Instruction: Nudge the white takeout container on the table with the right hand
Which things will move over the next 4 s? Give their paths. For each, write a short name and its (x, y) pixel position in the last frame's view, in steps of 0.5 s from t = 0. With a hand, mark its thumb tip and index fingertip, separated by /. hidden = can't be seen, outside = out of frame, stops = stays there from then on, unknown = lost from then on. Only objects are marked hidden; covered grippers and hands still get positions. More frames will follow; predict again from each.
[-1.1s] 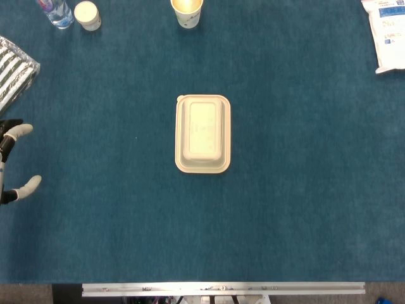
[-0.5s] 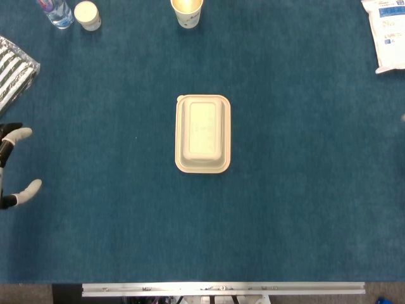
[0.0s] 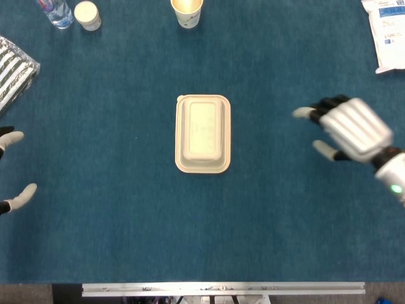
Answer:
off-white takeout container: (203, 134) (203, 134) (203, 134) (204, 136) (207, 145) (210, 148) (213, 156) stops
left robot hand: (34, 186)/(22, 135) (32, 187)/(18, 136) (30, 187)/(16, 136) (24, 188)/(9, 137) (25, 188)/(10, 138) (27, 187)/(12, 137) (28, 186)/(15, 135) (23, 177)/(10, 128) (27, 175)/(17, 126)
right robot hand: (315, 144)/(294, 114) (275, 137)/(254, 110) (239, 124)/(220, 95) (211, 133)/(193, 91) (218, 143)/(199, 100) (224, 142)/(205, 99) (245, 151)/(224, 107) (316, 128)/(300, 78) (404, 130)/(404, 75)

